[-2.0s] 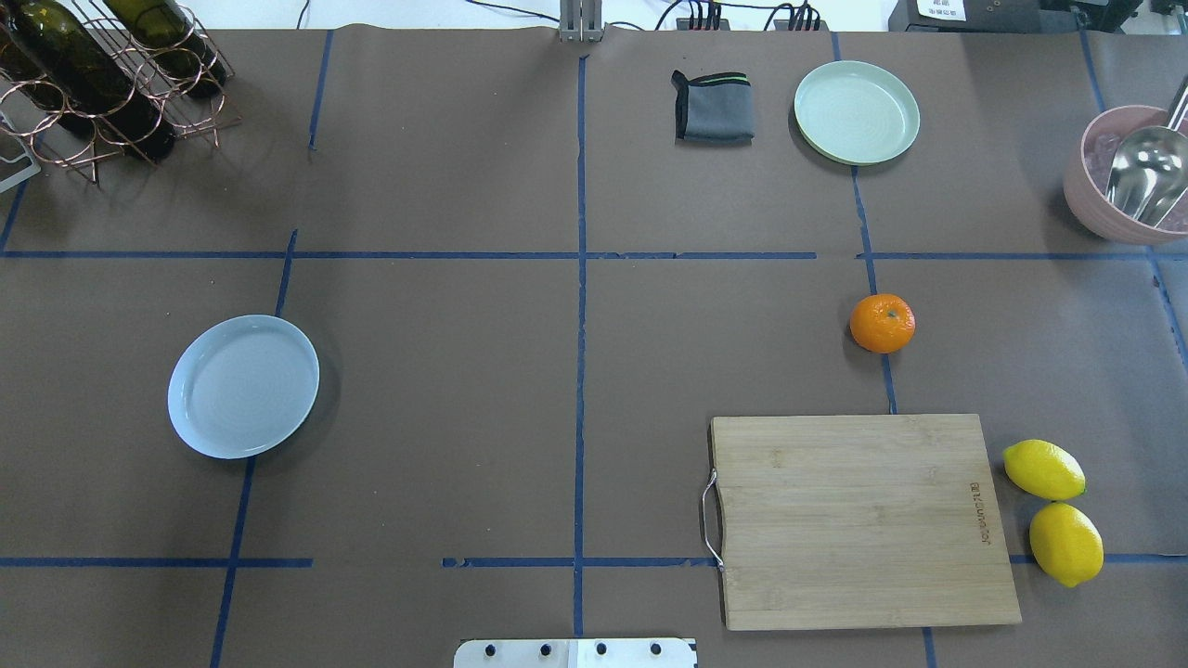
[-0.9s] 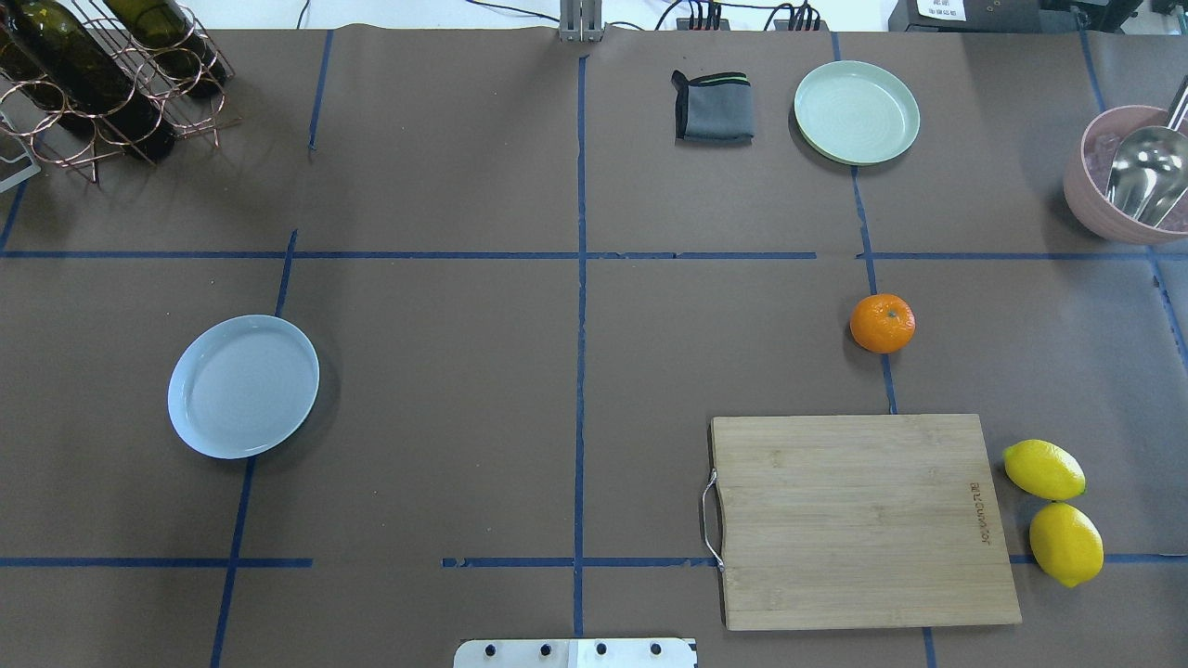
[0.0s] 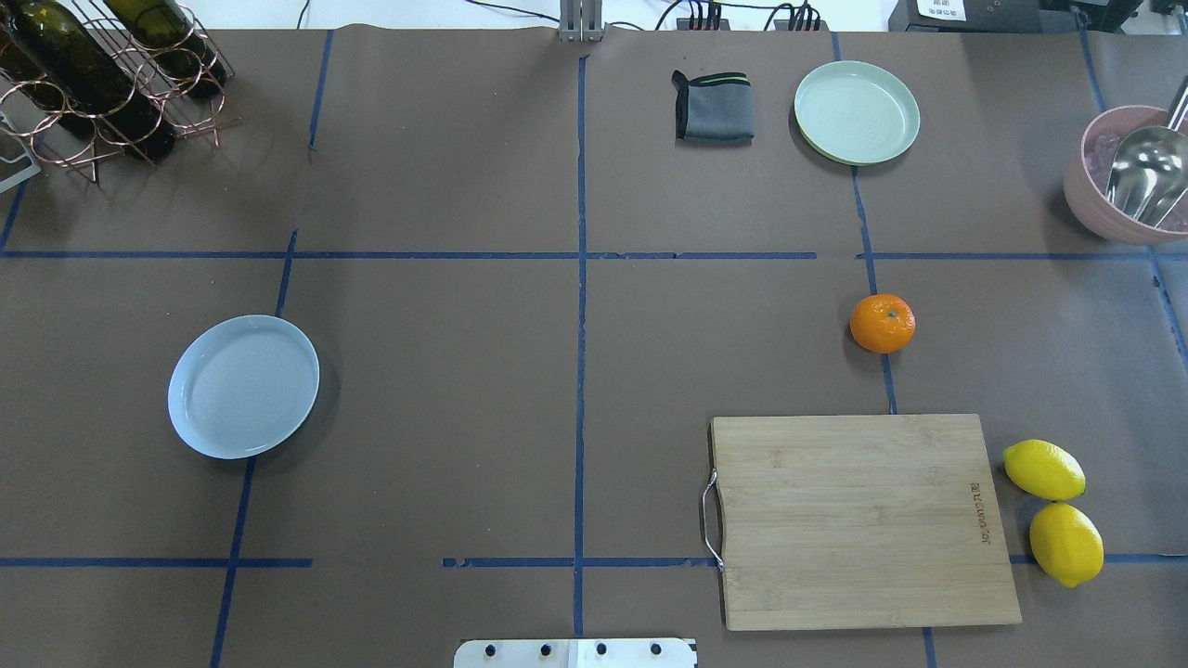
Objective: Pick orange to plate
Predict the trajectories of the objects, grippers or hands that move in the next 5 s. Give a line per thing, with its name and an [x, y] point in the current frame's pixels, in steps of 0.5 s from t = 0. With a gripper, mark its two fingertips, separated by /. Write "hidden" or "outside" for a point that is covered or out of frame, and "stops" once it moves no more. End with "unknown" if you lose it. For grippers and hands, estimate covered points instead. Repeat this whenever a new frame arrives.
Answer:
light blue plate: [243, 386] [243, 386] [243, 386] [243, 386] [244, 386] [251, 384] [288, 360] [384, 321] [515, 307] [585, 320] [592, 324]
robot's left gripper: outside outside/[49, 296] [136, 325]/[175, 331] [171, 344]/[210, 348] [178, 354]/[217, 359] [190, 358]/[212, 361] [215, 356]/[216, 356] [301, 320]/[303, 320] [452, 303]/[454, 303] [519, 319]/[522, 319] [505, 315]/[535, 313]

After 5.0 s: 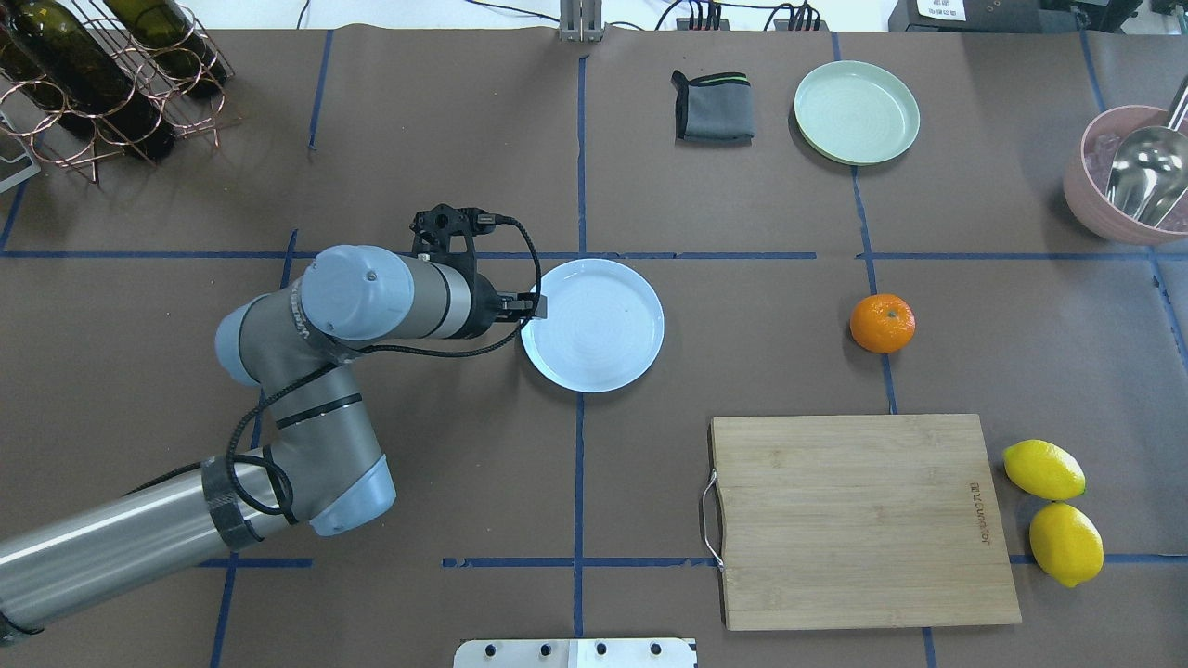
orange: [882, 323] [882, 323] [882, 323] [882, 323] [882, 323] [882, 323] [882, 323] [882, 323] [882, 323] [874, 321] [806, 297]
robot's left gripper: [498, 312]/[533, 311] [350, 231]/[414, 253] [94, 181]/[155, 208] outside outside outside stops
robot's right gripper: outside outside outside [1109, 223]/[1165, 202] [1048, 222]/[1107, 202] [920, 261]/[986, 245] [866, 301]/[934, 286] [855, 322]/[922, 306] [849, 331]/[915, 315] [848, 335]/[901, 321] [780, 310]/[834, 299]

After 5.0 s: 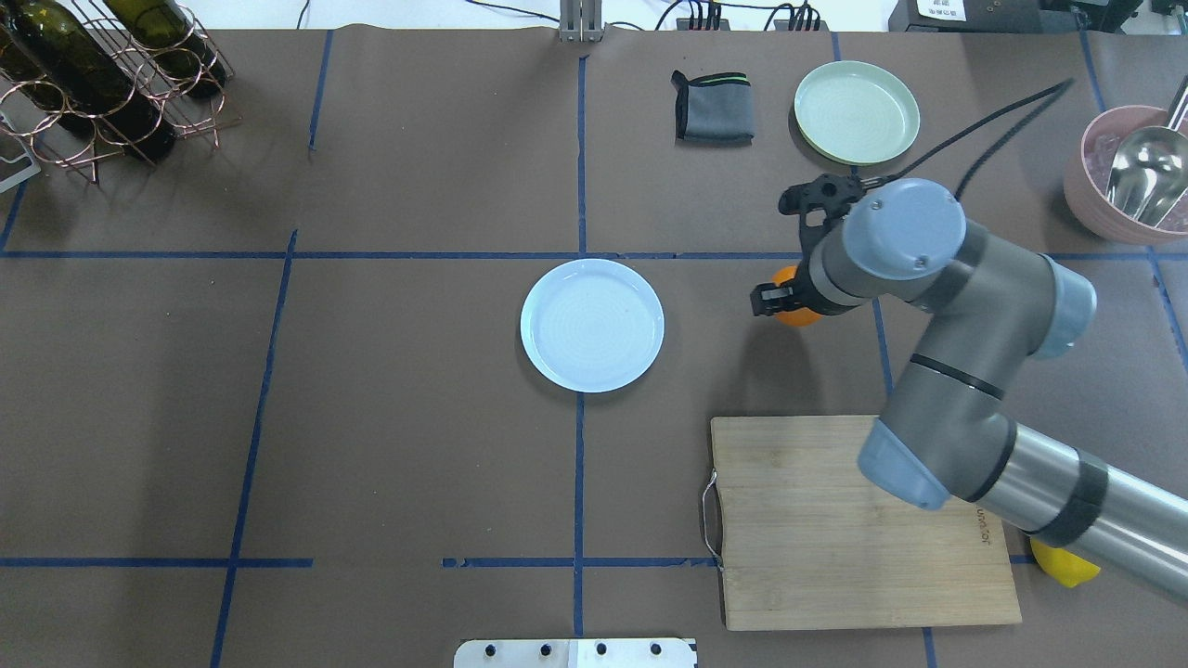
orange: [800, 295] [679, 288] [594, 299] [588, 315] stops
robot's right gripper: [771, 308]/[826, 298] [637, 288]/[695, 286] [566, 304]/[620, 304] [564, 324]/[617, 323] [554, 317]/[618, 318] [597, 258]/[667, 255] [780, 173]/[852, 156] [1017, 168]/[1083, 135] outside outside outside

